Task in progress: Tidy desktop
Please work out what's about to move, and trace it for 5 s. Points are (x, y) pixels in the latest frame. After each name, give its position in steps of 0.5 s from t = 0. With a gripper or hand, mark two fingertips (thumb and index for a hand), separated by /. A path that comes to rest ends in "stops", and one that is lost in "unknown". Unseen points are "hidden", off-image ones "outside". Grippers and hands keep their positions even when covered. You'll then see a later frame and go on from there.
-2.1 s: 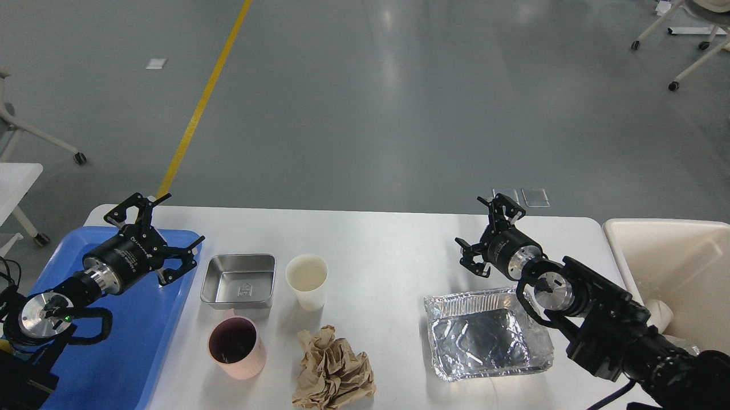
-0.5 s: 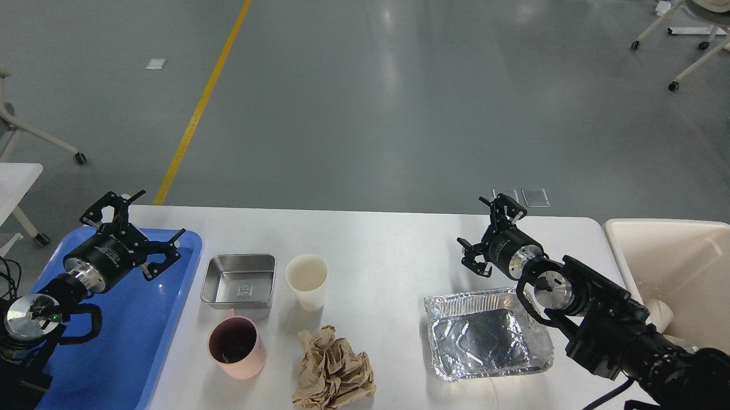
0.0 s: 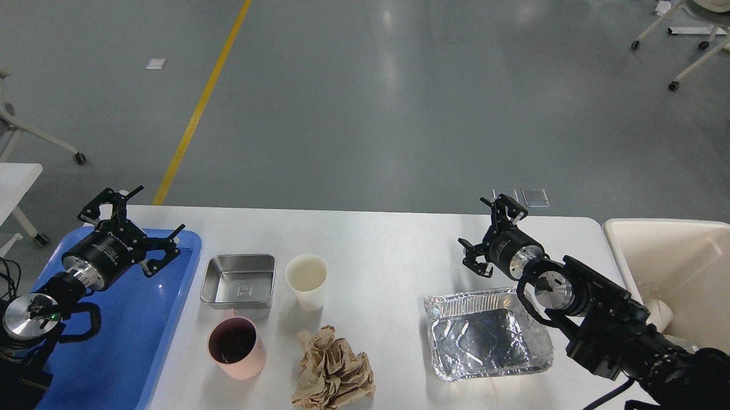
robot's left gripper: (148, 190)/(184, 225) (158, 193)/(189, 230) (139, 186)/(156, 232) (123, 209)/(117, 256) (95, 201)/(70, 244) (97, 221)/(54, 250) (89, 167)/(55, 202) (89, 179)/(59, 216) (107, 180)/(73, 211) (153, 253)/(113, 262) (219, 311)/(183, 300)
robot's right gripper: (480, 198)/(460, 235) (478, 197)/(458, 234) (459, 193)/(441, 231) (454, 182)/(437, 222) (455, 182)/(438, 223) (456, 184)/(439, 224) (453, 185)/(436, 225) (444, 183)/(428, 223) (443, 184)/(426, 224) (439, 183)/(422, 223) (437, 179)/(420, 219)

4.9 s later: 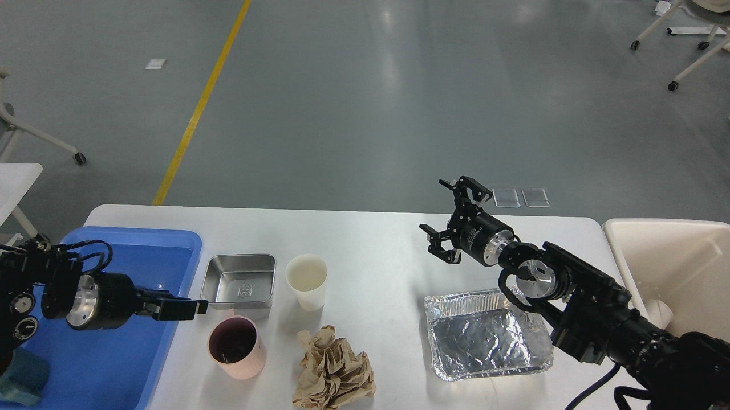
pink mug: (236, 346) (236, 346) (236, 346) (235, 349) (231, 356) (217, 331) (140, 308) (56, 306) (51, 339) (60, 358) (82, 370)
hand on the left: outside outside outside outside (76, 26)/(78, 34) (75, 47)/(78, 55) (81, 39)/(87, 49) (106, 50)/(111, 59) (107, 56)/(112, 65) stops
hand on the right: outside outside outside outside (181, 10)/(187, 17) (175, 19)/(181, 27) (187, 16)/(192, 27) (194, 38)/(198, 46) (198, 48)/(202, 55) stops
robot's left gripper: (208, 302)/(171, 293) (225, 326)/(191, 313) (235, 334)/(211, 321) (218, 335)/(210, 331) (216, 339)/(215, 339) (204, 316)/(204, 316) (135, 291)/(134, 290) (39, 286)/(37, 285) (3, 323)/(1, 322) (45, 340)/(43, 339) (68, 358)/(56, 351)
robot's right gripper: (438, 180)/(420, 220) (437, 179)/(420, 219) (435, 176)/(417, 216) (436, 173)/(418, 214) (437, 172)/(419, 212) (435, 172)/(417, 213) (437, 169)/(419, 210) (433, 164)/(415, 205) stops

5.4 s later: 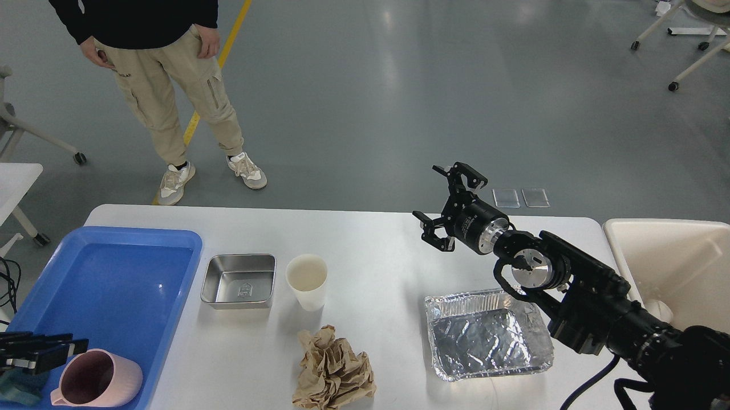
robot's left gripper: (87, 342)/(70, 337) (99, 258)/(72, 265) (116, 208)/(95, 234) (122, 222)/(104, 254) (83, 238)/(51, 269) (45, 243)/(3, 275) (64, 251)/(20, 270) (124, 240)/(81, 240) (180, 255)/(141, 248) (217, 265)/(180, 260) (219, 271)/(183, 267)

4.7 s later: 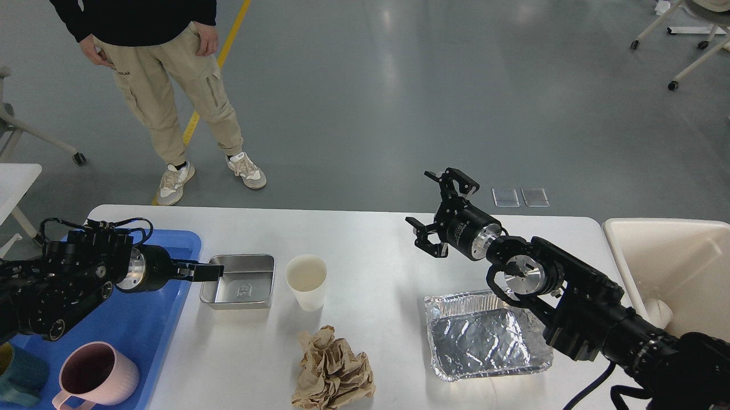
small stainless steel tray: (238, 281) (238, 281) (238, 281) (240, 284) (246, 294) (243, 283) (191, 247) (107, 234) (52, 250) (57, 258) (92, 270)
robot's left gripper: (222, 267)/(185, 261) (220, 271)/(184, 267) (233, 279)/(202, 274) (223, 286)/(209, 283) (217, 289)/(217, 289) (214, 275)/(214, 275) (164, 245)/(162, 245) (70, 236)/(68, 236) (11, 252)/(8, 252) (6, 262)/(3, 262) (73, 275)/(71, 275)

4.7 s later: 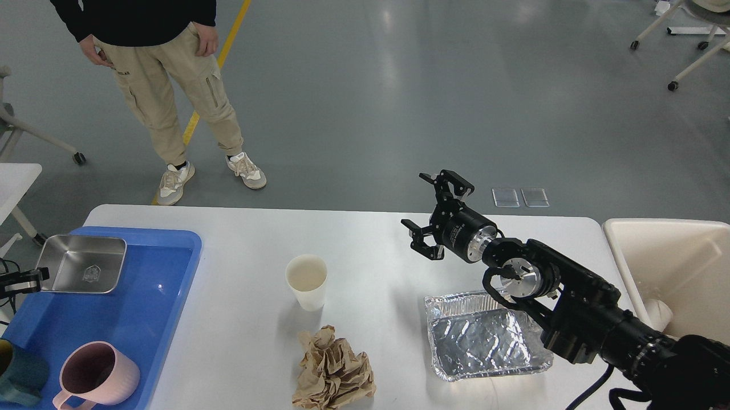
small stainless steel tray: (80, 264) (101, 274) (122, 284) (133, 289) stops
robot's left gripper: (40, 269)/(38, 269) (80, 279)/(77, 279) (103, 290)/(84, 292) (118, 251)/(86, 264) (229, 199)/(209, 219) (203, 149)/(209, 182) (141, 145)/(160, 182) (130, 151)/(167, 188) (122, 181)/(160, 215) (160, 192)/(198, 224) (160, 199)/(198, 231)
robot's right gripper: (418, 174)/(402, 215) (420, 174)/(403, 216) (418, 177)/(401, 219) (418, 180)/(403, 221) (422, 179)/(407, 221) (424, 185)/(410, 226) (428, 188)/(415, 229) (426, 192)/(414, 233) (428, 193)/(417, 235) (427, 193)/(416, 234) (448, 168)/(432, 209)

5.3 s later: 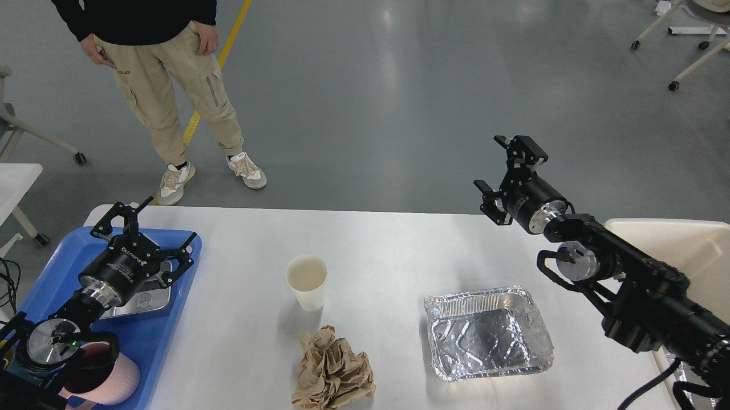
robot's left gripper: (157, 200)/(195, 232) (163, 200)/(200, 233) (169, 199)/(206, 233) (174, 197)/(210, 232) (175, 197)/(211, 232) (167, 200)/(204, 235) (145, 211)/(185, 245) stops
robot's right gripper: (490, 138)/(471, 179) (542, 146)/(532, 187) (579, 254)/(599, 281) (640, 270)/(666, 296) (628, 265)/(654, 290) (568, 311)/(593, 311) (541, 322)/(567, 322) (523, 333)/(549, 332) (495, 338)/(521, 336) (489, 337)/(515, 335) (494, 350)/(505, 345)

